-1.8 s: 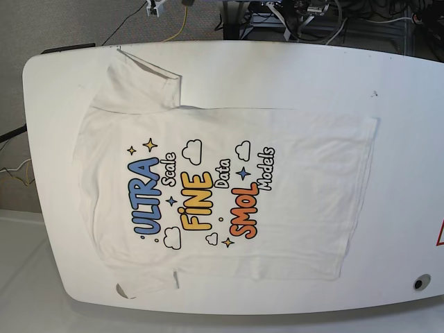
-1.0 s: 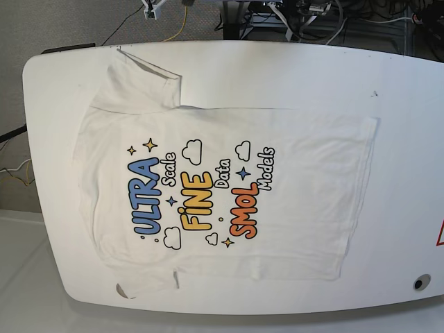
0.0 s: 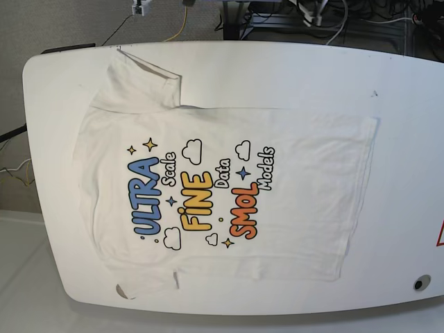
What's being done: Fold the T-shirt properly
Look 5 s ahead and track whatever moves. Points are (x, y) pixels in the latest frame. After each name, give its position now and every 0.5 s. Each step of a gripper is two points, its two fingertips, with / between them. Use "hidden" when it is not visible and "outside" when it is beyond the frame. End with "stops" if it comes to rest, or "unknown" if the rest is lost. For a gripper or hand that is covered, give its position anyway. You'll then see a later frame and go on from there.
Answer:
robot's left gripper: (295, 4)/(294, 4) (309, 11)/(308, 11) outside (371, 29)/(371, 29) (395, 45)/(386, 41) (401, 65)/(389, 61) (401, 81)/(380, 74) (401, 87)/(382, 80) (398, 96)/(379, 86) (408, 107)/(385, 94) (417, 117)/(395, 106)
robot's right gripper: outside outside outside outside (103, 19)/(98, 19) (75, 54)/(73, 54) (93, 63)/(76, 64) (88, 82)/(68, 80) (75, 76)/(55, 74) (84, 75)/(65, 74) (84, 82)/(66, 80)

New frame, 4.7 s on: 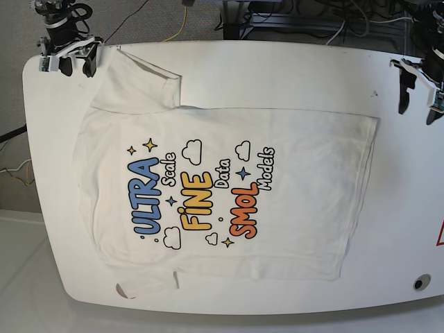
robot's left gripper: (423, 122)/(400, 112) (414, 117)/(392, 106) (408, 110)/(386, 101) (409, 110)/(386, 102) (398, 112)/(377, 106) (410, 117)/(389, 111) (417, 108)/(402, 110) (364, 91)/(346, 89) (375, 108)/(362, 109) (378, 108)/(364, 110) (383, 113)/(370, 115)
robot's right gripper: (90, 75)/(72, 74) (80, 90)/(62, 87) (92, 89)/(76, 86) (103, 96)/(87, 93) (115, 99)/(99, 98) (129, 101)/(113, 99) (129, 98)/(122, 98) (132, 97)/(131, 97) stops

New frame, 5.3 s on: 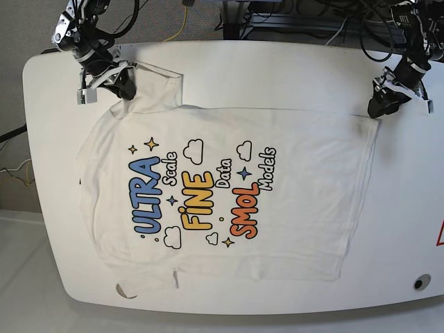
robot's left gripper: (388, 116)/(375, 119) (378, 118)/(366, 120) (370, 122)/(358, 123) (361, 120)/(360, 120) (362, 120)/(359, 120) (360, 118)/(359, 118) (364, 117)/(362, 117) (380, 122)/(359, 123) (385, 130)/(367, 132) (380, 134)/(365, 136) (369, 131)/(360, 132)

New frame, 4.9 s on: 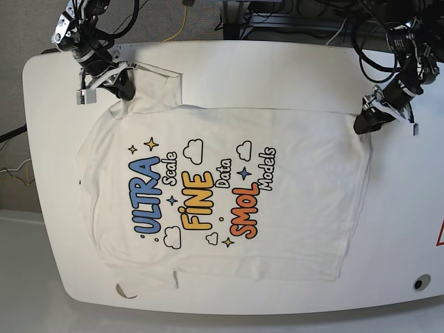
white printed T-shirt: (216, 187) (216, 186) (215, 184) (215, 178) (218, 167) (217, 145) (210, 136) stops
robot's left gripper: (372, 133)/(362, 135) (363, 128)/(361, 128) (362, 123)/(362, 123) (363, 118)/(363, 118) (366, 102)/(366, 102) (379, 82)/(378, 82) (381, 70)/(380, 70) (382, 80)/(382, 80) (383, 85)/(383, 85) (390, 83)/(374, 82) (376, 81)/(360, 79)
robot's right gripper: (129, 96)/(128, 96) (129, 96)/(128, 96) (124, 94)/(123, 94) (121, 87)/(120, 87) (108, 80)/(107, 80) (92, 72)/(91, 72) (89, 63)/(89, 63) (87, 81)/(86, 81) (82, 94)/(81, 94) (82, 90)/(81, 90) (81, 90)/(80, 90)

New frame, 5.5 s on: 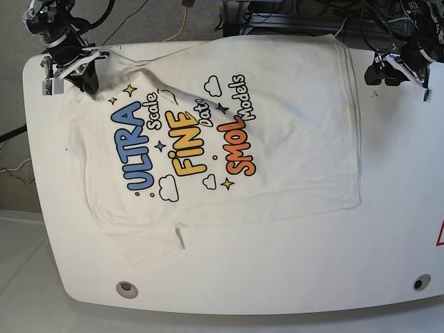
robot's left gripper: (384, 90)/(367, 89) (393, 98)/(376, 96) (379, 81)/(363, 81) (373, 71)/(358, 73) (357, 66)/(345, 72) (354, 68)/(344, 75) (349, 76)/(338, 83) (340, 80)/(329, 86) (334, 75)/(334, 76) (337, 79)/(336, 79) (343, 104)/(342, 104)

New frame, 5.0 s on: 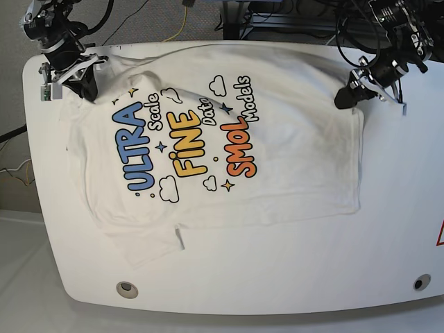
white printed T-shirt: (210, 142) (208, 148) (208, 153) (209, 158) (212, 168) (215, 173) (218, 176) (221, 175) (221, 178) (220, 182) (217, 185)
robot's left gripper: (343, 104)/(342, 104) (342, 123)/(341, 123) (344, 135)/(343, 136) (349, 147)/(348, 147) (363, 160)/(362, 160) (365, 159)/(364, 160) (370, 161)/(369, 162) (367, 147)/(366, 148) (373, 154)/(372, 154) (372, 169)/(371, 170) (372, 175)/(364, 177)
robot's right gripper: (93, 98)/(92, 98) (95, 102)/(94, 102) (108, 123)/(107, 123) (102, 135)/(101, 135) (97, 141)/(96, 141) (94, 148)/(93, 148) (91, 154)/(90, 154) (94, 148)/(93, 148) (92, 153)/(91, 153) stops

